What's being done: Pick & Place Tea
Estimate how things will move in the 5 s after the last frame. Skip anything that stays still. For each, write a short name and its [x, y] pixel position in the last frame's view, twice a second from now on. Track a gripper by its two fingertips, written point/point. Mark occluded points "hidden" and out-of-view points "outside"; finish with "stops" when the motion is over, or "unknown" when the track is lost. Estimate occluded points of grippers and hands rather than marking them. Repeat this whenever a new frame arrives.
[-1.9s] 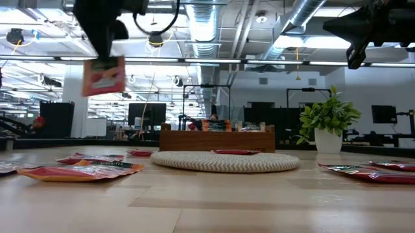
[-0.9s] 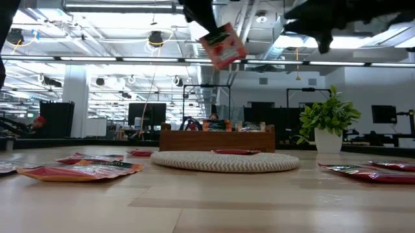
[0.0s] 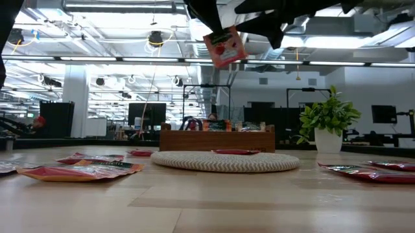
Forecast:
orange and pink tea packet: [225, 47] [225, 47] [226, 47] [231, 46] [231, 43] [230, 44] [228, 45] [227, 51] [223, 78] [218, 105] [215, 122]
robot's left gripper: [221, 34]/[221, 34] [222, 33]/[222, 33] [223, 32]/[223, 32] [227, 30]/[227, 30] [227, 30]/[227, 30] [227, 31]/[227, 31] [226, 33]/[226, 33] [226, 34]/[228, 32] [179, 41]/[180, 42] [150, 42]/[153, 38] [143, 44]/[147, 36]
robot's right gripper: [235, 13]/[235, 28] [233, 21]/[234, 35] [234, 27]/[235, 39] [234, 32]/[234, 37] [234, 34]/[234, 34] [234, 35]/[234, 35] [233, 34]/[233, 34] [233, 37]/[233, 37] [232, 63]/[232, 63] [218, 100]/[218, 100] [217, 111]/[217, 111]

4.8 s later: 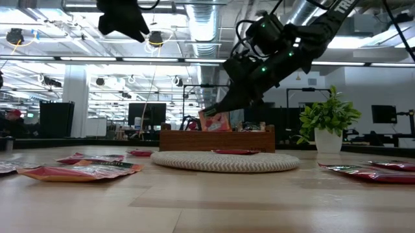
orange and pink tea packet: [215, 121] [215, 123] [215, 128] stops
robot's left gripper: [145, 41]/[149, 34] [145, 47]/[148, 39] [145, 47]/[148, 39] [146, 47]/[148, 39] [146, 46]/[148, 39] [147, 58]/[149, 50] [141, 77]/[141, 68] [137, 87]/[131, 78] [137, 117]/[129, 106] [137, 157]/[132, 154] [119, 160]/[113, 159]
robot's right gripper: [216, 110]/[216, 110] [217, 112]/[217, 112] [217, 113]/[218, 113] [220, 112]/[223, 114] [255, 67]/[255, 71] [285, 28]/[283, 34] [310, 29]/[309, 34] [320, 8]/[317, 15] [324, 6]/[321, 14] outside/[331, 4] outside/[336, 0]

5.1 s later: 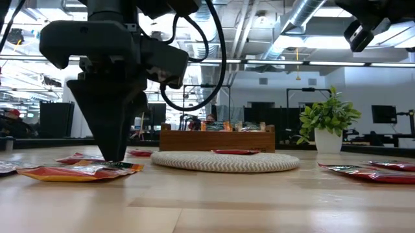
orange and pink tea packet: [82, 171] [87, 168] [94, 166] [145, 91] [216, 53] [250, 40] [249, 44] [249, 45] [248, 49] [248, 52] [231, 63]
robot's left gripper: [119, 160]/[113, 159] [112, 173]/[106, 175] [121, 153]/[121, 153] [149, 68]/[149, 68] [229, 18]/[229, 18] [243, 27]/[243, 27] [241, 30]/[241, 30] [241, 30]/[241, 30] [241, 31]/[241, 31] [236, 33]/[238, 33] [172, 48]/[173, 52]
robot's right gripper: outside/[336, 0] outside/[336, 1] outside/[335, 1] outside/[336, 1] [324, 3]/[317, 17] [281, 9]/[276, 26] [256, 14]/[252, 31] [250, 26]/[248, 37] [248, 36]/[248, 36] [248, 37]/[248, 37] [236, 39]/[236, 39]

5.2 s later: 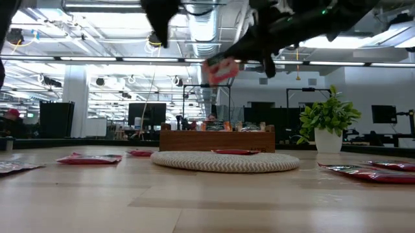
orange and pink tea packet: [220, 69] [213, 97] [215, 115] [216, 118] [216, 121] [216, 125] [217, 128] stops
robot's left gripper: [162, 45]/[164, 48] [127, 38]/[129, 33] [116, 38]/[116, 30] [117, 43]/[117, 35] [117, 42]/[116, 34] [117, 42]/[116, 34] [117, 42]/[115, 34] [117, 42]/[115, 34] [116, 41]/[115, 33] stops
robot's right gripper: [224, 55]/[224, 55] [215, 87]/[215, 87] [216, 101]/[216, 101] [218, 105]/[218, 105] [218, 106]/[218, 106] [217, 107]/[220, 109] [215, 105]/[216, 105] [217, 108]/[217, 108] [216, 120]/[216, 120] [211, 106]/[211, 106] [303, 72]/[303, 72]

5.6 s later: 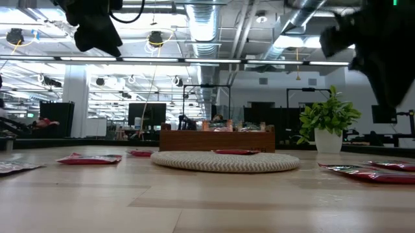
red tea packet: [397, 166] [397, 166] [397, 166] [395, 165] [393, 164] [390, 162] [366, 142] [305, 95] [257, 56] [237, 43] [238, 40]
robot's left gripper: [121, 55]/[122, 45] [119, 60]/[120, 51] [120, 60]/[121, 51] [120, 60]/[121, 50] [121, 59]/[122, 50] [121, 59]/[122, 50] [121, 59]/[122, 50] [143, 39]/[145, 25] [191, 20]/[190, 2] [220, 23]/[221, 6] [224, 36]/[228, 22]
robot's right gripper: [393, 107]/[385, 108] [404, 138]/[397, 140] [385, 146]/[381, 147] [405, 172]/[398, 170] [395, 165]/[393, 165] [392, 159]/[392, 159] [368, 125]/[368, 125] [316, 76]/[316, 76] [272, 44]/[272, 44] [256, 35]/[256, 35] [259, 32]/[259, 32]

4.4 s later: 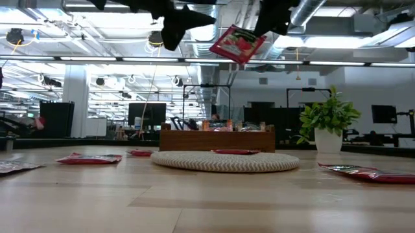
red tea packet: [237, 44] [238, 41] [238, 38] [238, 38] [236, 43] [233, 41] [232, 40] [222, 69] [210, 82] [196, 93] [183, 96]
robot's left gripper: [216, 19]/[216, 1] [225, 35]/[228, 22] [225, 33]/[228, 17] [231, 33]/[233, 16] [231, 33]/[233, 17] [231, 30]/[232, 22] [231, 29]/[231, 29] [222, 53]/[222, 53] [215, 66]/[215, 66] [197, 78]/[197, 78] [180, 83]/[180, 83]
robot's right gripper: [257, 35]/[257, 35] [259, 32]/[259, 32] [258, 33]/[258, 33] [255, 32]/[255, 32] [253, 30]/[253, 30] [251, 29]/[251, 29] [251, 29]/[251, 29] [280, 37]/[278, 40] [301, 5]/[300, 7] outside [320, 1]/[319, 3]

